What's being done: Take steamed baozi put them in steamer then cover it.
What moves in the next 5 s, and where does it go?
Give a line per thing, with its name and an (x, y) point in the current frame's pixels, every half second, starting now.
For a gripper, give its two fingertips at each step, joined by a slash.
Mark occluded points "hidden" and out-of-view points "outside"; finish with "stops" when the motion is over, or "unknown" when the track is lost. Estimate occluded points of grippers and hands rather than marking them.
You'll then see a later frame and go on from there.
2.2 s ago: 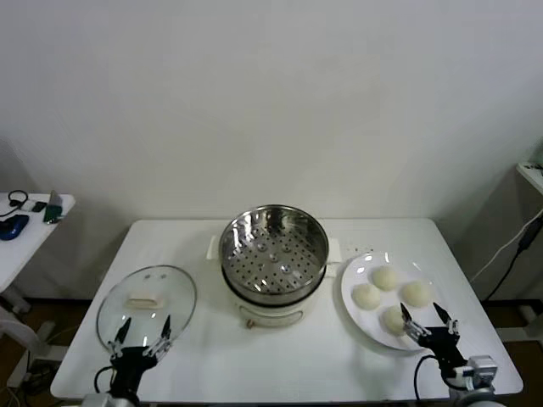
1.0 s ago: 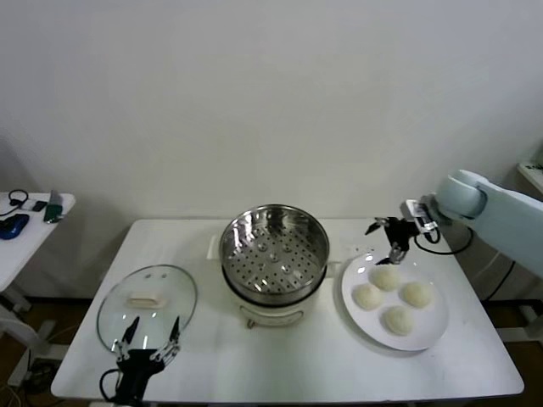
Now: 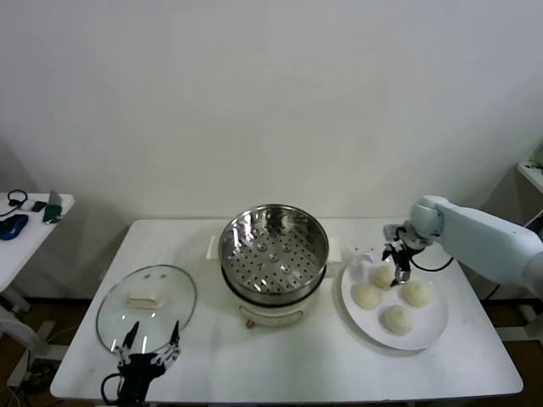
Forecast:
white steamed baozi: (385, 277) (383, 276) (356, 238) (305, 210) (279, 227) (274, 234) stops
white steamed baozi: (367, 296) (367, 296) (367, 296) (367, 296) (367, 296) (367, 296) (367, 296) (367, 296) (367, 296) (369, 287) (372, 276)
robot's right gripper: (387, 263)/(395, 289) (385, 267)/(391, 285) (351, 207)/(364, 224) (286, 213)/(307, 222) (271, 229)/(291, 233) (265, 221)/(294, 229) (366, 204)/(390, 227) (391, 267)/(401, 298) (371, 277)/(376, 306) (369, 284)/(373, 309) (374, 259)/(379, 280)

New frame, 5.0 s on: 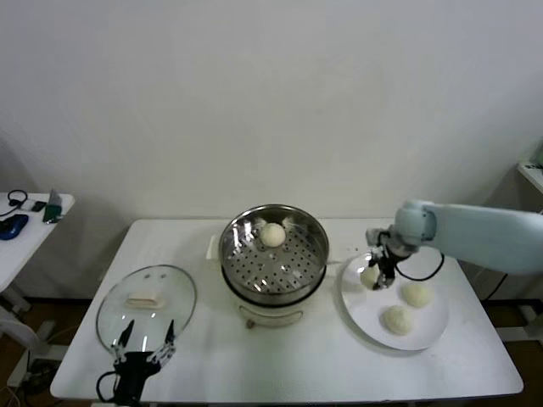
white steamed baozi: (372, 276) (310, 246) (268, 233) (256, 246) (247, 257) stops
white steamed baozi: (398, 320) (398, 320) (398, 320) (398, 320) (398, 320) (398, 320) (398, 320) (398, 319) (396, 318) (381, 285) (355, 231)
robot's right gripper: (374, 259)/(379, 280) (311, 206)/(317, 230) (259, 239)/(265, 262) (248, 246)/(254, 268) (261, 228)/(271, 256) (378, 244)/(392, 275) (410, 298)/(422, 332) (399, 301)/(408, 333) (396, 306)/(403, 332) (394, 290)/(403, 313) (338, 223)/(357, 242)

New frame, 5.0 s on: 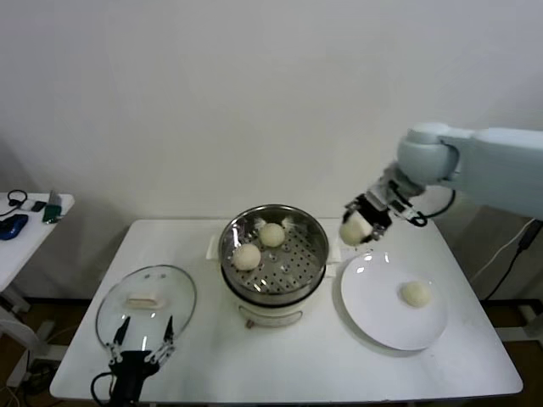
white steamed baozi: (355, 231) (295, 255) (277, 277) (270, 278) stops
white steamed baozi: (417, 293) (417, 293) (417, 293) (417, 293) (417, 293) (417, 293) (417, 293) (416, 290) (416, 282) (356, 227) (305, 242)
robot's right gripper: (338, 223)/(357, 242) (280, 259)/(306, 266) (265, 279)/(291, 282) (260, 274)/(294, 278) (346, 224)/(373, 247) (419, 255)/(433, 285) (421, 275)/(433, 304) (419, 283)/(427, 309) (416, 271)/(423, 294) (354, 219)/(361, 244) (306, 233)/(315, 258)

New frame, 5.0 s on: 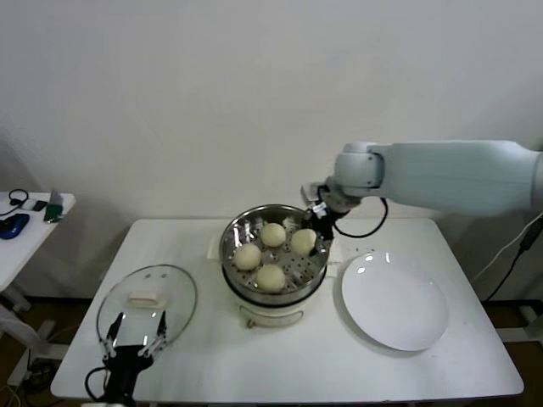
white steamed baozi: (305, 242) (298, 256) stops
robot's left gripper: (124, 309)/(166, 308) (124, 310)/(166, 308) (122, 305)/(164, 304) (126, 302)/(168, 302) (131, 292)/(172, 292) (124, 275)/(167, 277) (106, 267)/(145, 279) (130, 287)/(145, 305) (134, 287)/(143, 306) (133, 275)/(141, 291) (137, 283)/(139, 289)
robot's right gripper: (306, 233)/(315, 258) (300, 244)/(310, 269) (299, 223)/(308, 252) (322, 193)/(319, 223) (350, 180)/(329, 204) (393, 220)/(364, 229) (425, 296)/(393, 297) (423, 320)/(390, 320) (420, 332)/(387, 332) (421, 339)/(387, 339) (422, 338)/(388, 337)

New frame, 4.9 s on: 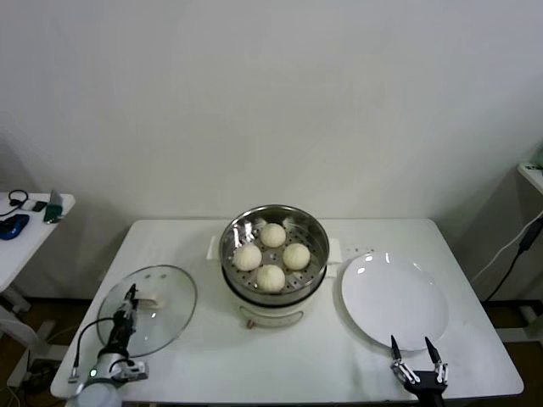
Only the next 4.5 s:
glass lid with white handle: (147, 310) (139, 296) (155, 270) (186, 237) (261, 238) (282, 246) (275, 249) stops
robot's left gripper: (135, 281)/(139, 289) (136, 280)/(137, 281) (114, 235)/(116, 237) (165, 206)/(166, 208) (243, 206)/(244, 208) (272, 214)/(272, 216) (267, 219)/(268, 222) (271, 219)/(272, 226) (257, 218)/(267, 239) (197, 220)/(233, 237)
robot's right gripper: (422, 339)/(388, 337) (426, 335)/(392, 333) (429, 332)/(394, 330) (429, 326)/(394, 324) (431, 321)/(397, 320) (436, 321)/(401, 319) (434, 321)/(400, 320) (433, 321)/(398, 319) (433, 322)/(399, 320) (429, 316)/(394, 315)

